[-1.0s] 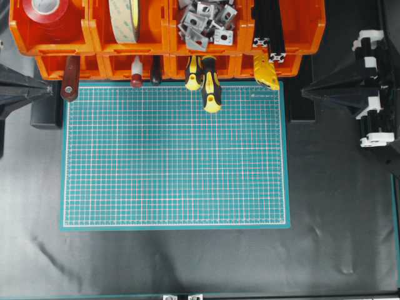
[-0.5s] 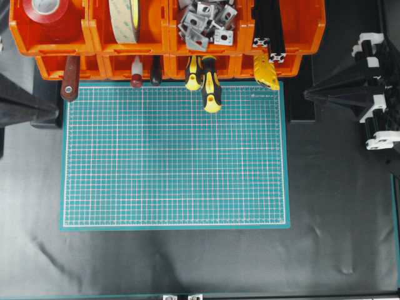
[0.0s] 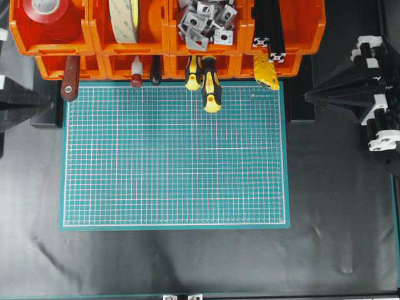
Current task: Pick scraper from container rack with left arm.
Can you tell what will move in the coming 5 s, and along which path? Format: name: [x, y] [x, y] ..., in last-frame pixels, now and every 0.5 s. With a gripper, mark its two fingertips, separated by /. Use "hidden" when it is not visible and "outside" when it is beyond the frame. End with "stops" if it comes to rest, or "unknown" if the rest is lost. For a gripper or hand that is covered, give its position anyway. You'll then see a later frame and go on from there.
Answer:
scraper with wooden handle: [73, 51] [73, 51] [73, 51] [73, 51] [73, 51] [90, 64] [112, 81] [134, 97] [156, 114] [177, 131] [191, 142]
robot's left gripper: [50, 99]/[49, 104] [63, 114]/[64, 118] [60, 102]/[65, 123] [67, 77]/[77, 122] [68, 74]/[77, 115] [66, 92]/[70, 107] [28, 130]/[32, 144] [75, 232]/[74, 243] [159, 201]/[154, 210] [184, 158]/[178, 167] [185, 162]/[179, 171]
robot's right gripper: [308, 98]/[307, 91] [307, 99]/[306, 92] [306, 101]/[305, 94] [311, 101]/[310, 94] [312, 105]/[311, 98] [314, 104]/[313, 97] [316, 103]/[315, 96] [319, 103]/[318, 97] [326, 97]/[325, 90] stops

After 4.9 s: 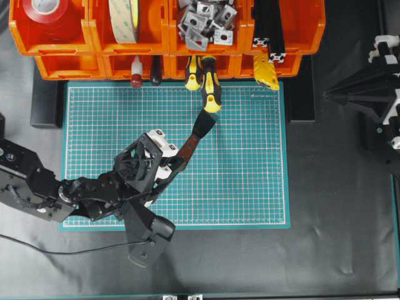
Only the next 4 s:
scraper with wooden handle: [191, 141] [190, 143] [182, 150] [184, 154] stops
robot's left gripper: [184, 161]/[179, 170] [178, 140]/[169, 181] [138, 149]/[151, 192] [115, 149]/[124, 198] [50, 104]/[50, 162] outside outside outside outside
robot's right gripper: [327, 96]/[326, 89] [327, 96]/[326, 90] [325, 99]/[324, 92] [326, 99]/[325, 92] [327, 98]/[326, 92] [330, 97]/[329, 90] [331, 96]/[330, 90] [331, 95]/[330, 89] [336, 92]/[334, 86]

